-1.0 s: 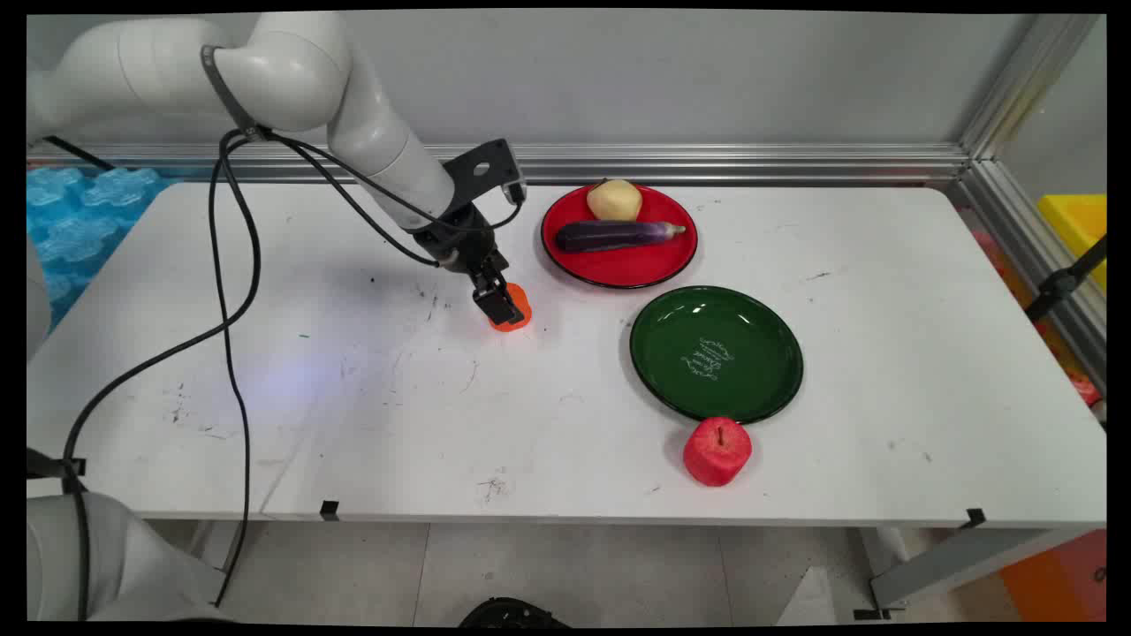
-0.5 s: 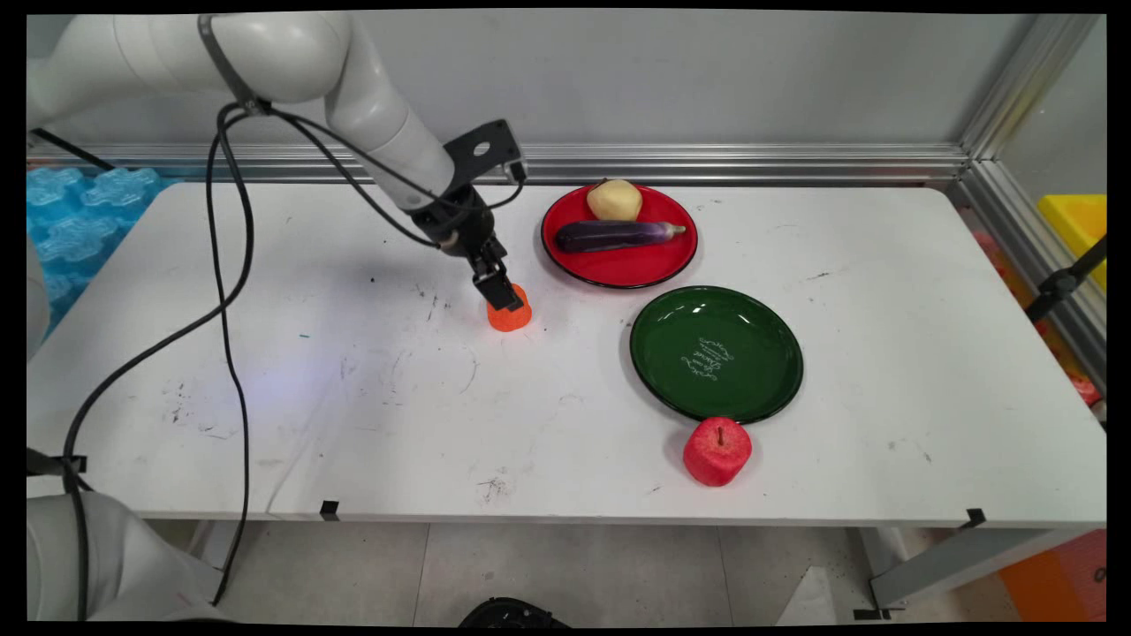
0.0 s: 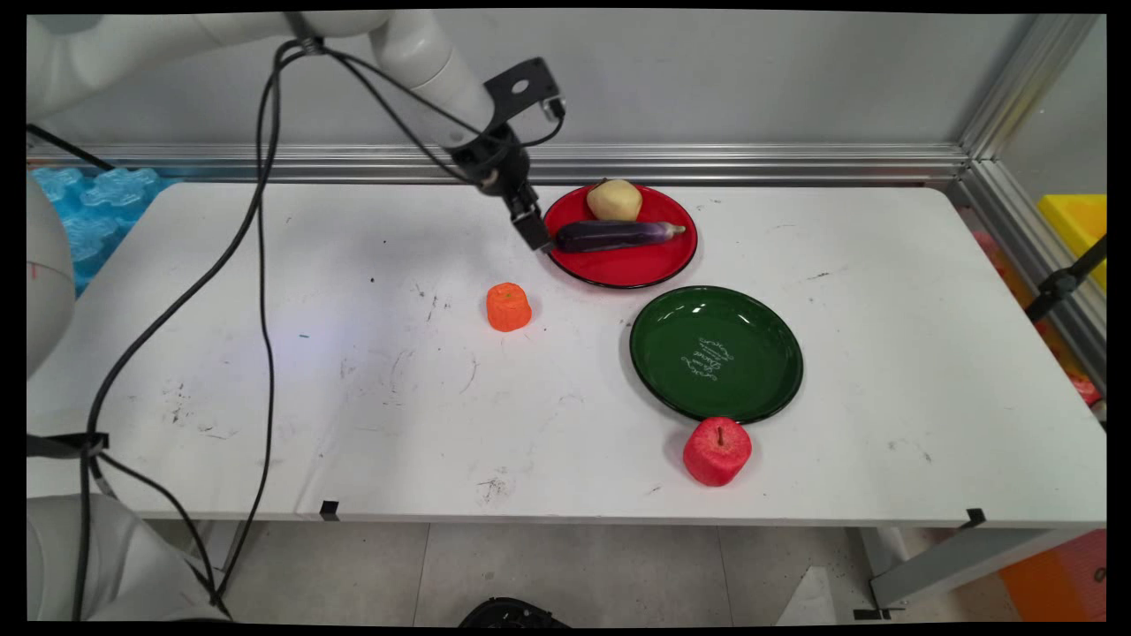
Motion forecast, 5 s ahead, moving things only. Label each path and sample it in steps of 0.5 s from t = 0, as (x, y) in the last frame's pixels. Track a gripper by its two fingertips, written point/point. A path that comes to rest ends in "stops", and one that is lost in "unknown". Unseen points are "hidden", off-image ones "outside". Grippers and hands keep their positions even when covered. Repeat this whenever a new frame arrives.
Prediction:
purple eggplant: (615, 235) (615, 235) (615, 235) (616, 235) (617, 235) (623, 236) (631, 223) (612, 245) (587, 288) (565, 317) (546, 332)
black robot gripper: (539, 249)/(530, 226) (557, 235)/(548, 213) (564, 244)/(556, 219) (570, 247)/(562, 222) (576, 249)/(569, 224) (582, 250)/(575, 227) (588, 240)/(581, 219) (566, 262)/(559, 241) (537, 306)/(531, 283) (515, 336)/(510, 312) (498, 353)/(493, 329)

